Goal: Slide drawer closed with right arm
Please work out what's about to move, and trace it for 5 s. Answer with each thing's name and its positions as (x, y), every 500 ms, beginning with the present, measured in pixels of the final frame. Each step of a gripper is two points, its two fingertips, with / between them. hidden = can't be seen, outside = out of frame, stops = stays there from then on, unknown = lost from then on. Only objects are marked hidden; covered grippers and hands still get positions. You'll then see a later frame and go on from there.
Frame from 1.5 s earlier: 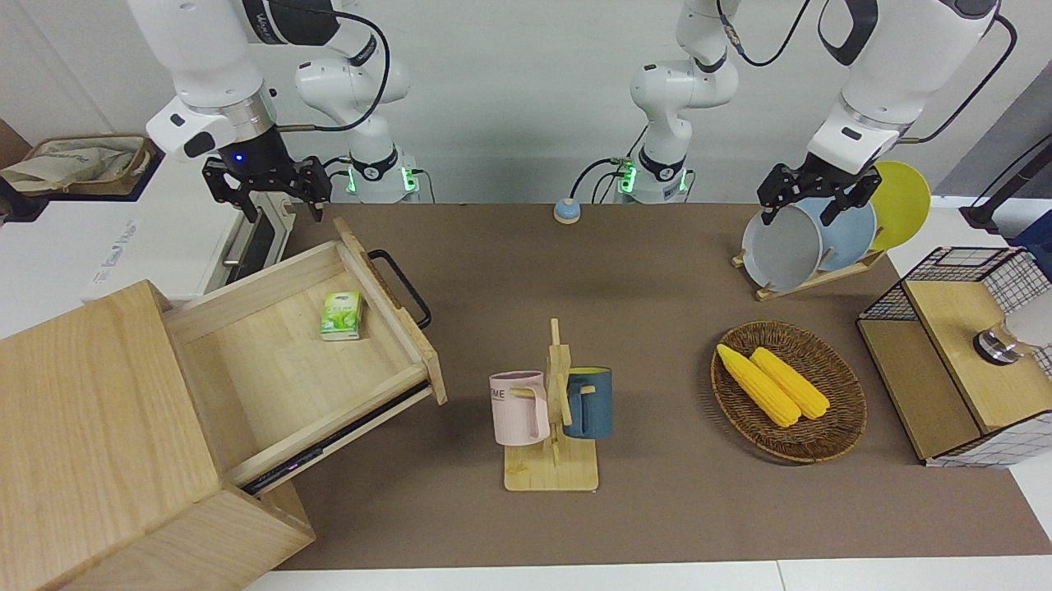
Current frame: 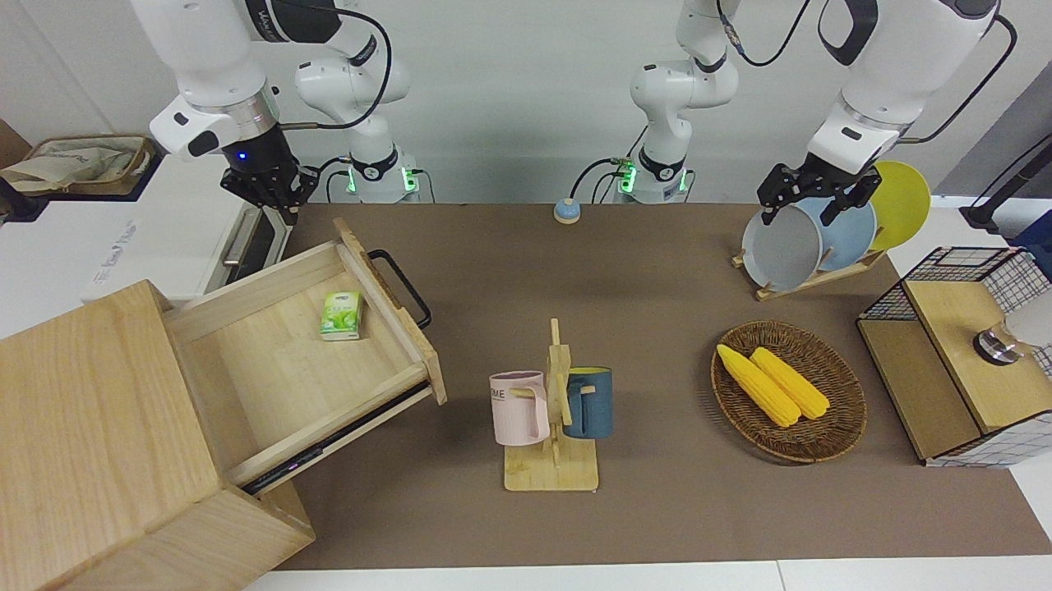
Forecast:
wooden drawer with black handle: (298, 353) (298, 353) (298, 353) (298, 353) (298, 353) (298, 353) (298, 353) (297, 353) (296, 354) (292, 356) (253, 376)
small green box: (340, 315) (340, 315) (340, 315) (340, 315) (340, 315) (340, 315) (340, 315) (340, 315) (338, 316) (336, 318) (294, 338)
left gripper: (288, 223)/(294, 222) (304, 206)/(310, 204) (358, 199)/(364, 197) (435, 195)/(440, 194) (463, 212)/(468, 212) (472, 236)/(479, 236) (457, 270)/(464, 269) (443, 301)/(449, 300) (430, 314)/(436, 312) (418, 326)/(424, 323) (375, 346)/(381, 343)

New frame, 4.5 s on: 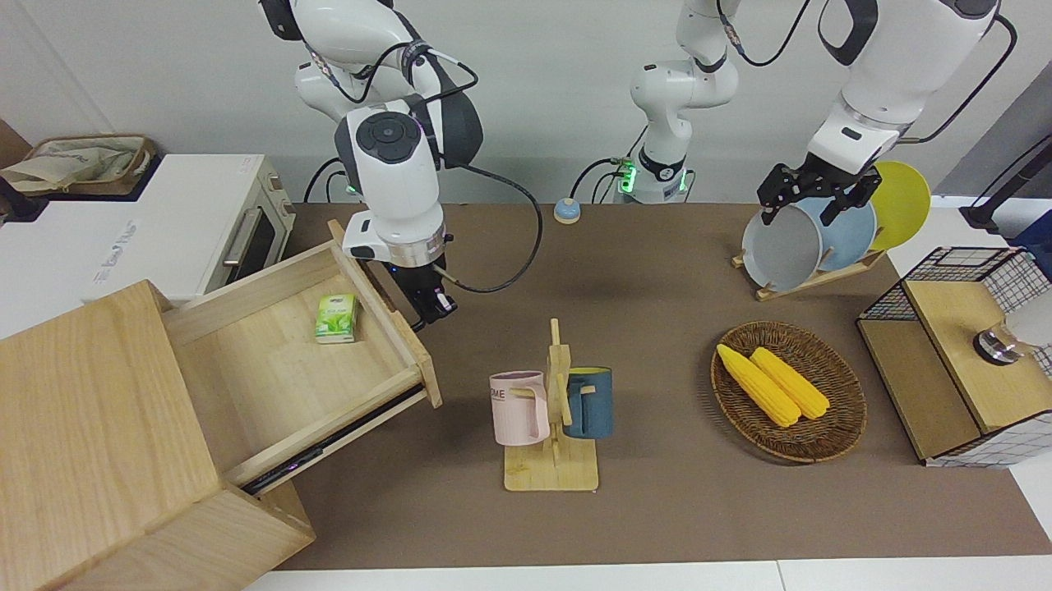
wooden drawer with black handle: (291, 356) (252, 377) (232, 387) (201, 403) (171, 418) (144, 431) (133, 437) stops
small green box: (335, 318) (293, 339) (273, 348) (241, 363) (208, 377) (182, 389) hidden hidden hidden hidden hidden
left gripper: (418, 327)/(424, 323) (374, 347)/(380, 344) (353, 356)/(360, 353) (318, 361)/(325, 358) (283, 366)/(290, 362) (252, 370)/(259, 366) (240, 371)/(247, 367) (235, 371)/(242, 368) (246, 369)/(252, 365) (297, 353)/(304, 350) (311, 325)/(320, 323)

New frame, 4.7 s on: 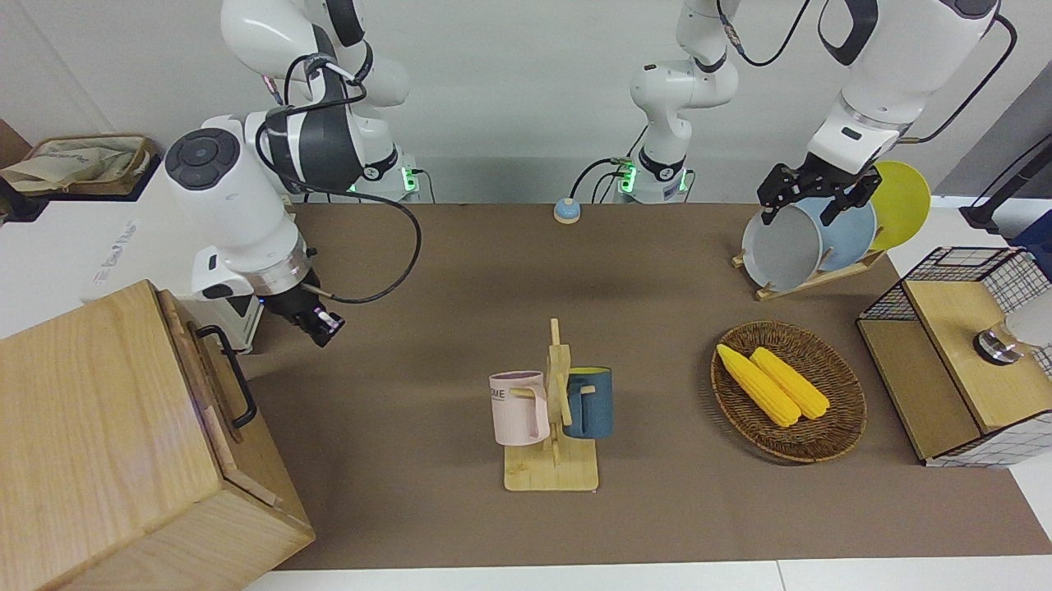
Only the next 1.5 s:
left gripper: (319, 346)/(325, 343) (307, 314)/(317, 313) (294, 281)/(309, 283) (286, 259)/(304, 263)

